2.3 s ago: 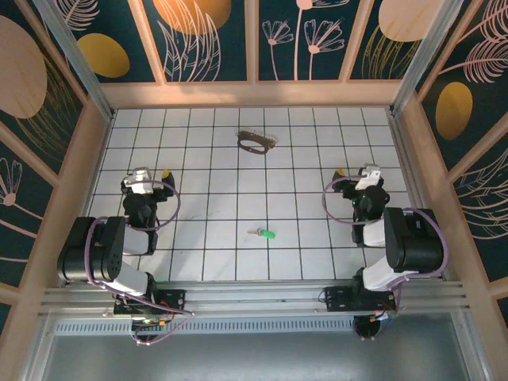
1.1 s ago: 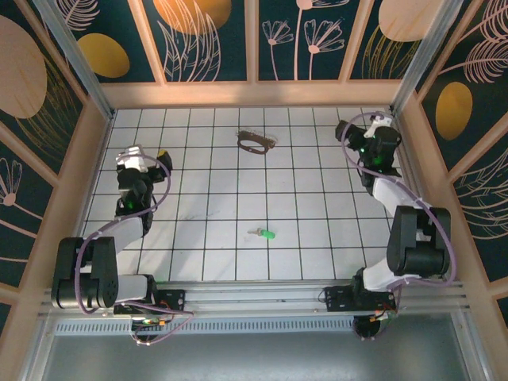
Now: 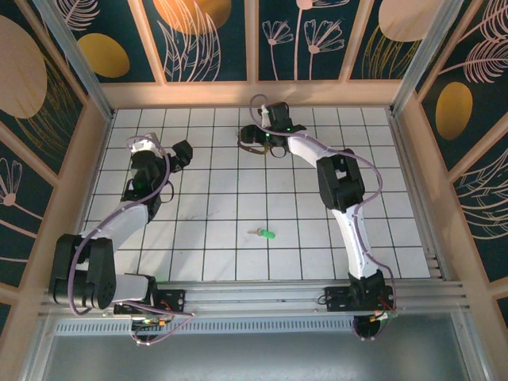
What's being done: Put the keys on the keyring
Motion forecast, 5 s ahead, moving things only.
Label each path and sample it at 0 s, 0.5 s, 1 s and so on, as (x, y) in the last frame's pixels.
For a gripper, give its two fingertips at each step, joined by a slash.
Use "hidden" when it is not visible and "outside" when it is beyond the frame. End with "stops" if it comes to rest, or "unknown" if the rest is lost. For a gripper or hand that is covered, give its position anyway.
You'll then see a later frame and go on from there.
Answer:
metal keyring plate with small rings: (256, 141) (256, 141) (256, 141) (255, 146) (250, 157) (246, 167) (242, 182) (238, 196) (237, 201) stops
robot's right gripper: (244, 136)/(261, 136) (238, 136)/(255, 137) (236, 142)/(253, 143) (235, 146)/(252, 145) (232, 159)/(248, 156) (226, 178)/(243, 174) (219, 198)/(236, 192) (215, 212)/(231, 204) (214, 216)/(231, 208) stops

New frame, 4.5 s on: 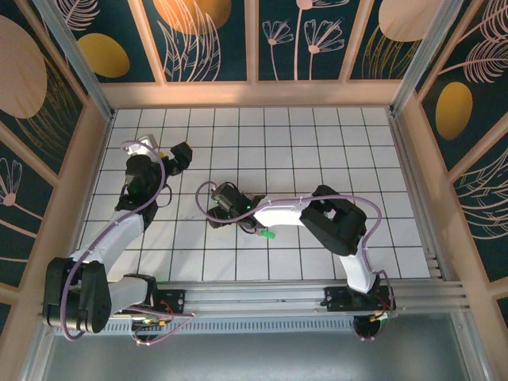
robot's left gripper: (163, 153)/(185, 144) (162, 151)/(184, 142) (153, 145)/(177, 136) (151, 142)/(175, 133) (180, 143)/(201, 140) (208, 166)/(230, 168) (208, 177)/(231, 177) (202, 170)/(226, 168) (211, 176)/(233, 174) (222, 184)/(243, 184) (221, 191)/(243, 192)
robot's right gripper: (214, 216)/(231, 208) (214, 217)/(231, 208) (215, 217)/(232, 208) (221, 195)/(246, 186) (259, 171)/(286, 169) (291, 178)/(317, 182) (294, 185)/(318, 190) (288, 188)/(310, 192) (283, 188)/(305, 189) (277, 189)/(298, 190) (276, 190)/(291, 191)

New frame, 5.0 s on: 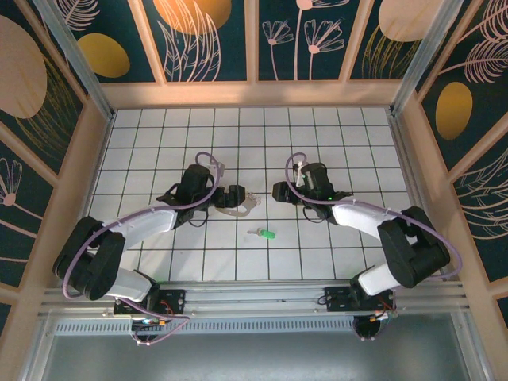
robot's right gripper: (276, 190)/(291, 190) (274, 193)/(287, 194) (258, 198)/(270, 198) (251, 199)/(263, 198) (246, 198)/(258, 198) (244, 195)/(256, 195) (249, 200)/(262, 200) (249, 201)/(262, 201) (243, 198)/(255, 198) (250, 196)/(262, 195) (258, 205)/(266, 202)

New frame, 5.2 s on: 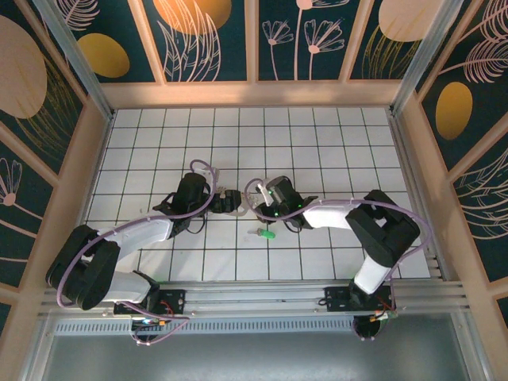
robot's right gripper: (259, 211)/(265, 207) (259, 211)/(264, 208) (255, 207)/(259, 204) (255, 207)/(255, 207) (250, 211)/(254, 208) (249, 210)/(254, 206) (245, 205)/(251, 201) (246, 205)/(252, 200) (247, 209)/(253, 204) stops

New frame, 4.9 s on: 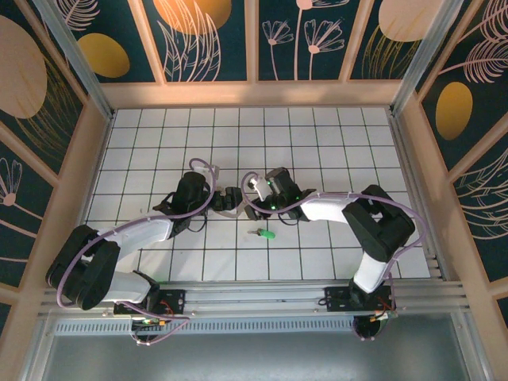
robot's right gripper: (246, 210)/(253, 205) (247, 213)/(254, 208) (245, 212)/(252, 207) (247, 209)/(253, 204) (244, 207)/(250, 202) (244, 210)/(252, 204) (247, 211)/(254, 205) (248, 210)/(253, 206) (247, 209)/(250, 207) (248, 204)/(249, 204) (258, 194)/(260, 193)

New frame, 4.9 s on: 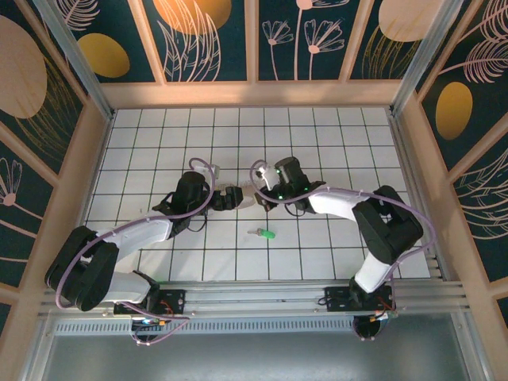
robot's left gripper: (218, 190)/(241, 192) (224, 190)/(243, 191) (227, 189)/(248, 189) stops
robot's right gripper: (256, 196)/(256, 196) (271, 188)/(281, 187) (268, 191)/(277, 190) (260, 190)/(267, 189) (257, 190)/(263, 189) (256, 191)/(260, 190) (256, 191)/(260, 190) (261, 189)/(265, 189) stops

